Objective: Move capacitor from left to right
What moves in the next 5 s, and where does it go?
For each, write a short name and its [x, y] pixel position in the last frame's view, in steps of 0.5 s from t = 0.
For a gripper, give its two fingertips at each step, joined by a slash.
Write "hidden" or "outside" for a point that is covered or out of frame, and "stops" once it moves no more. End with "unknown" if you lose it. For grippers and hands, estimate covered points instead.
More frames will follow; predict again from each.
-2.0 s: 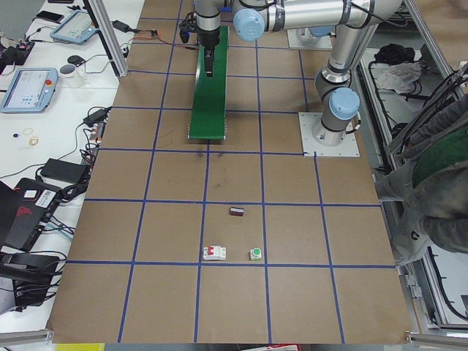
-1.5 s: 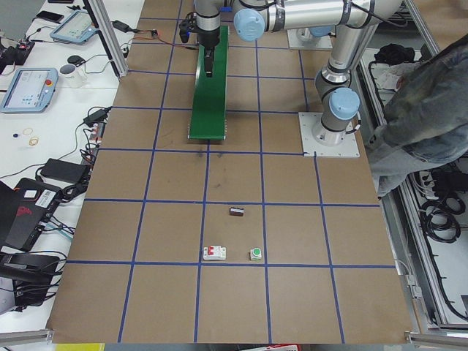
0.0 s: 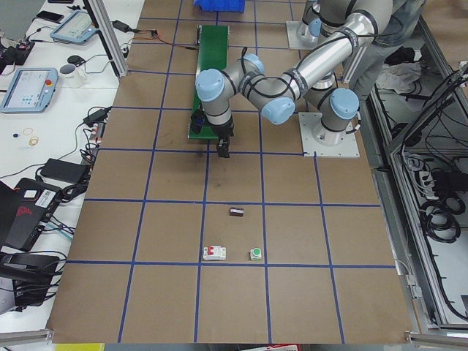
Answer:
dark brown cylindrical capacitor: [236, 211] [236, 211] [236, 211] [236, 211] [236, 211] [236, 212] [237, 212] [237, 213] [237, 214] [235, 211] [231, 199]
robot's left gripper: [227, 158]/[231, 138] [230, 191]/[234, 170] [228, 209]/[231, 188] [233, 215]/[235, 194] [241, 217]/[242, 197] [240, 223]/[241, 203] [241, 224]/[241, 205] [241, 222]/[242, 207] [242, 220]/[242, 211] [244, 220]/[244, 212] [236, 205]/[236, 198]

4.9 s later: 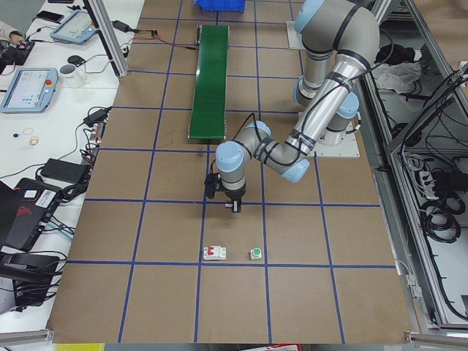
dark brown cylindrical capacitor: [232, 205] [225, 168] [219, 131] [216, 121] [212, 119] [208, 117] [207, 117] [207, 116] [206, 115] [206, 108] [207, 103]
robot's left gripper: [238, 210]/[238, 203] [226, 172]/[226, 165] [226, 136]/[226, 130] [223, 126]/[222, 121] [216, 123]/[216, 117] [214, 123]/[214, 118] [212, 122]/[213, 117] [212, 122]/[213, 117] [207, 125]/[208, 112] [197, 114]/[198, 99] [195, 107]/[197, 92]

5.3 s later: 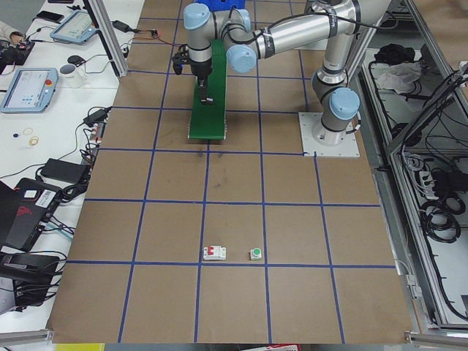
dark brown cylindrical capacitor: [207, 100] [208, 94] [208, 88] [209, 82] [209, 77] [210, 71] [211, 67] [211, 62] [211, 58] [211, 55] hidden
robot's left gripper: [205, 104]/[205, 89] [214, 94]/[214, 79] [215, 82]/[216, 66] stops
robot's right gripper: [223, 3]/outside [224, 10]/[223, 2] [222, 19]/[223, 14] [219, 22]/[221, 18] [218, 22]/[222, 17] [218, 24]/[222, 19] [213, 28]/[216, 22] [213, 30]/[215, 24] stops

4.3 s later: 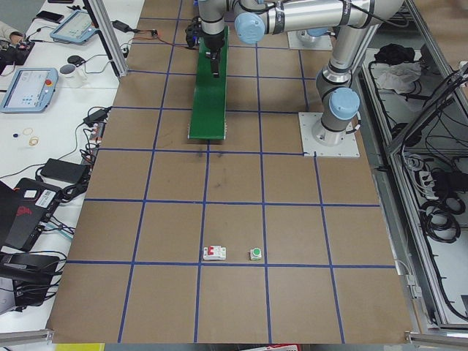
robot's right gripper: [213, 31]/[215, 25] [213, 32]/[216, 26] [213, 32]/[216, 26] [213, 33]/[216, 27] [214, 35]/[216, 30] [212, 37]/[214, 32] [212, 37]/[213, 35] [210, 26]/[210, 23] [213, 3]/outside outside outside

